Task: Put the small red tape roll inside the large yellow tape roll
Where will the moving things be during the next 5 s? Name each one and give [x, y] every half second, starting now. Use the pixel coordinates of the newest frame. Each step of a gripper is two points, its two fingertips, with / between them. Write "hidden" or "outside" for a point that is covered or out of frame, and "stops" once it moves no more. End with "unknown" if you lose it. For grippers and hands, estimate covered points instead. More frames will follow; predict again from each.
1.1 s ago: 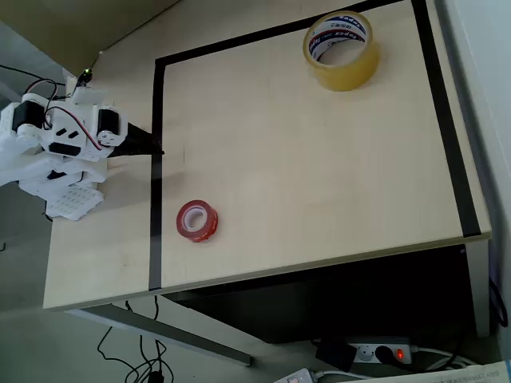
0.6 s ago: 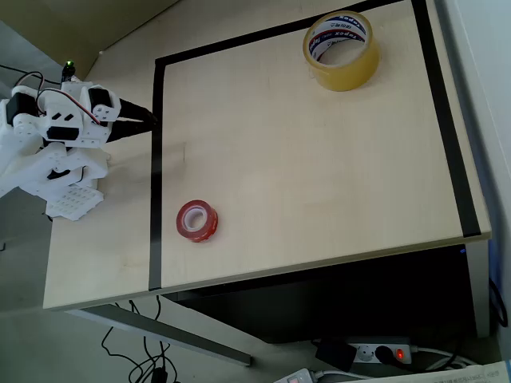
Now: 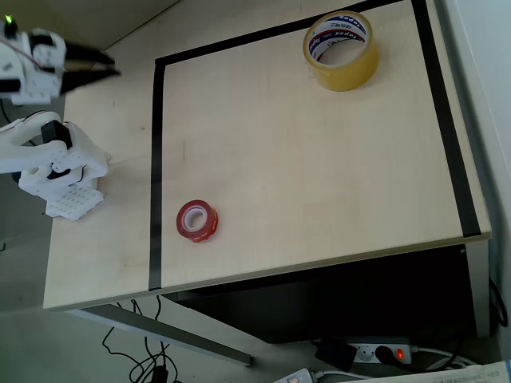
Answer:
small red tape roll: [197, 221] [197, 221] [197, 221] [197, 221] [197, 221] [197, 221] [197, 221] [197, 221] [196, 220] [194, 153] [192, 86]
gripper: [118, 69]/[118, 66] [151, 101]/[159, 81] [173, 166]/[197, 154] [177, 192]/[205, 188] [176, 218]/[204, 221] [185, 211]/[214, 211] [193, 212]/[222, 211] [192, 216]/[221, 217] [194, 217]/[217, 218] [194, 217]/[200, 218] [198, 154]/[204, 152]

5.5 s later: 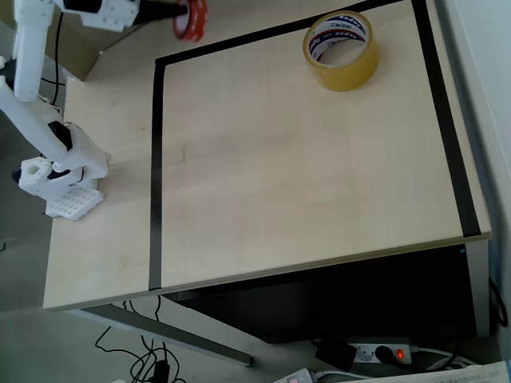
small red tape roll: [190, 18] [245, 1] [283, 4] [305, 21] [326, 42] [339, 54] stops
gripper: [197, 4]/outside outside outside [311, 11]/[313, 4] [316, 20]/outside [237, 30]/[237, 30] [129, 48]/[129, 48] [145, 87]/[145, 87] [172, 132]/[172, 132] [174, 153]/[185, 138] [174, 153]/[185, 138]

